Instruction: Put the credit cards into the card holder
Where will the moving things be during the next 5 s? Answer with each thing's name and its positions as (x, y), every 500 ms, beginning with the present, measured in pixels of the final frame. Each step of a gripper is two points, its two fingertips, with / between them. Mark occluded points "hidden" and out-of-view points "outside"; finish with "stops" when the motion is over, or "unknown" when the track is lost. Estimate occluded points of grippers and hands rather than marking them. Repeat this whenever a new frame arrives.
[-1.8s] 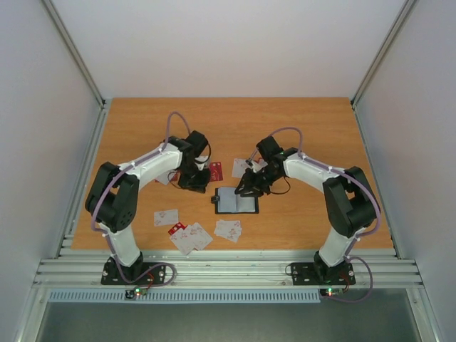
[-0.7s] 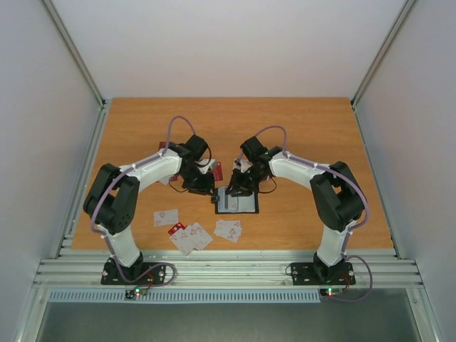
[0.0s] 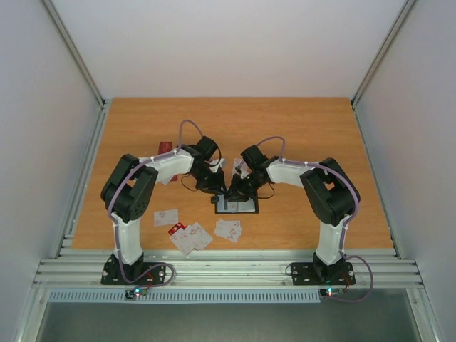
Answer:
white patterned card: (182, 242) (182, 242) (182, 242) (182, 242) (182, 242) (183, 242) (184, 243) (186, 244) (186, 243) (182, 231) (177, 219)
robot's left gripper: (222, 193)/(226, 193) (210, 199)/(214, 199) (189, 196)/(198, 198) (166, 234)/(178, 232) (161, 253)/(175, 244) (172, 251)/(183, 242) (178, 254)/(187, 246) (183, 253)/(189, 246) (180, 250)/(185, 245) (180, 250)/(185, 245) (178, 237)/(183, 233)
robot's right gripper: (225, 199)/(229, 200) (225, 199)/(229, 200) (228, 197)/(233, 199) (206, 227)/(213, 227) (194, 237)/(199, 236) (190, 237)/(194, 237) stops

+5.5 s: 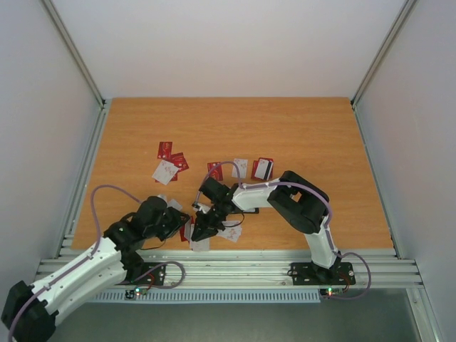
white patterned card: (173, 207) (187, 228) (187, 220) (196, 205) (230, 193) (233, 195) (232, 197) (232, 197) (232, 197) (230, 198) (228, 200)
white patterned card: (160, 207) (169, 209) hidden (169, 211) stops
robot's left gripper: (184, 221)/(188, 217) (186, 224)/(189, 222) (186, 217)/(186, 217) (197, 202)/(197, 202) (232, 189)/(232, 189) (235, 191)/(235, 191) (229, 196)/(229, 196) (231, 195)/(231, 195) (235, 192)/(235, 192) (236, 193)/(236, 193) (227, 198)/(228, 198)
robot's right gripper: (193, 240)/(196, 240) (194, 238)/(197, 239) (197, 234)/(200, 234) (230, 187)/(234, 189) (249, 188)/(254, 191) (249, 193)/(253, 196) (250, 197)/(253, 199) stops

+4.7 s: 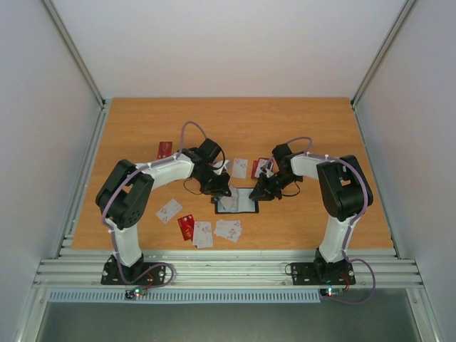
white patterned card: (229, 199) (229, 201) (231, 199) (236, 197) (230, 198) (218, 211) (213, 219) stops
robot's left gripper: (230, 195)/(230, 195) (229, 198)/(230, 198) (232, 196)/(232, 196) (236, 194)/(236, 194) (235, 192)/(235, 192) (212, 211)/(212, 211) (201, 201)/(216, 200) (210, 180)/(225, 186) (215, 179)/(224, 187) (217, 177)/(222, 182) (224, 184)/(224, 185)
robot's right gripper: (250, 198)/(253, 200) (250, 198)/(253, 200) (251, 199)/(254, 200) (252, 200)/(255, 202) (253, 202)/(256, 204) (258, 201)/(262, 203) (260, 206)/(267, 211) (261, 203)/(269, 209) stops

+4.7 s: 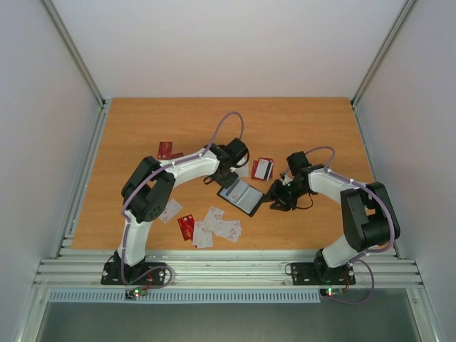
robot's left gripper: (223, 179)/(223, 179) (223, 192)/(223, 192) (228, 197)/(228, 197) (229, 198)/(229, 198) (229, 198)/(230, 198) (230, 200)/(231, 200) (229, 202)/(229, 202) (227, 201)/(228, 201) (230, 201)/(233, 201) (224, 205)/(237, 201) (207, 198)/(218, 196)
robot's right gripper: (263, 201)/(271, 207) (262, 202)/(271, 209) (255, 198)/(262, 206) (250, 191)/(255, 199) (243, 187)/(248, 195) (236, 188)/(241, 195) (233, 187)/(237, 194) (235, 191)/(240, 197) stops

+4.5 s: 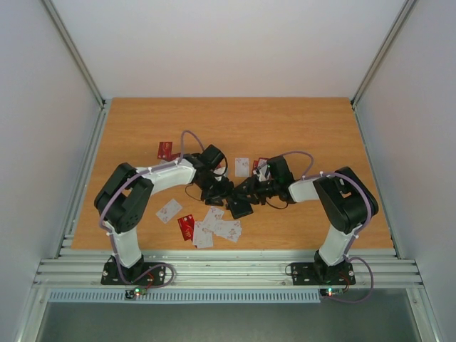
robot's left gripper: (223, 204)/(237, 201) (207, 200)/(217, 198) (216, 214)/(221, 214) (222, 209)/(226, 209) (226, 207)/(230, 206) (228, 208)/(231, 208) (227, 208)/(233, 209) (225, 208)/(229, 209) (225, 207)/(232, 209) (225, 206)/(230, 208) (227, 208)/(233, 210)

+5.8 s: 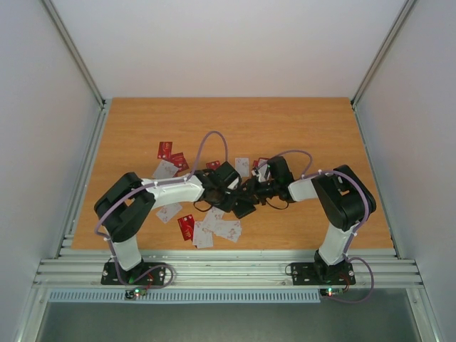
black card holder: (242, 204) (245, 205) (248, 206) (251, 208) stops
robot's left gripper: (227, 203)/(233, 206) (234, 206)/(238, 208) (238, 207)/(242, 209) (240, 208)/(244, 210) (241, 208)/(244, 210) (241, 208)/(246, 210) (241, 208)/(246, 210) (241, 209)/(245, 212) (238, 208)/(248, 213) (231, 201)/(239, 206) (233, 200)/(239, 203)
robot's right gripper: (234, 194)/(238, 198) (235, 194)/(238, 198) (240, 197)/(243, 200) (243, 201)/(244, 203) (243, 202)/(243, 202) (244, 199)/(247, 202) (247, 204)/(251, 206) (244, 204)/(247, 206) (243, 204)/(243, 204) (244, 204)/(244, 204) (247, 204)/(247, 204)

